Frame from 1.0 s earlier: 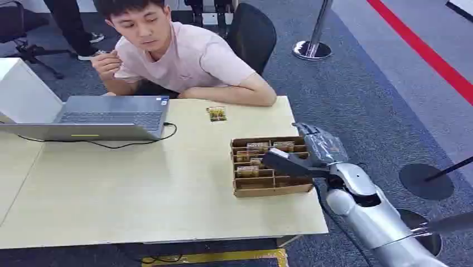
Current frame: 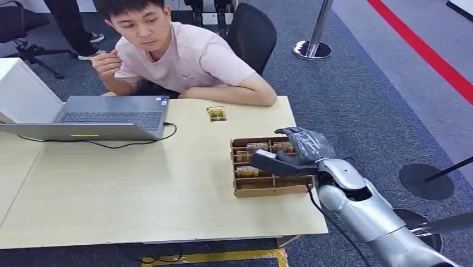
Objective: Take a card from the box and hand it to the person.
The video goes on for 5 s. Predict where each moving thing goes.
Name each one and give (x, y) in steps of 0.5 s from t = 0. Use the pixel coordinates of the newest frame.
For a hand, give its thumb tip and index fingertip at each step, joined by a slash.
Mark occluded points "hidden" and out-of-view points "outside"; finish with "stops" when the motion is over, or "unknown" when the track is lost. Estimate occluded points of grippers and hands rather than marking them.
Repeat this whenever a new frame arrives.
small yellow printed card: (283, 147) (283, 147) (283, 147) (283, 147) (283, 147) (282, 146) (282, 144) (283, 133) (263, 122) hidden (218, 120)
five-fingered robot hand: (279, 153)/(275, 132) (279, 152)/(275, 137) (280, 151)/(276, 140) (281, 152)/(278, 141) (282, 151)/(279, 143) (282, 149)/(280, 143) (281, 147)/(280, 141) (283, 135)/(281, 130) (265, 125)/(263, 119) (250, 123)/(249, 112) (235, 123)/(247, 96)
human hand on the right: (183, 94)/(177, 99) (183, 94)/(177, 99) (183, 94)/(177, 99) (183, 94)/(177, 99) (183, 94)/(177, 99) (182, 94)/(177, 99) (181, 94)/(176, 99) (169, 80)/(166, 86) (233, 106)/(233, 115) (247, 112)/(249, 121) (225, 112)/(229, 118)

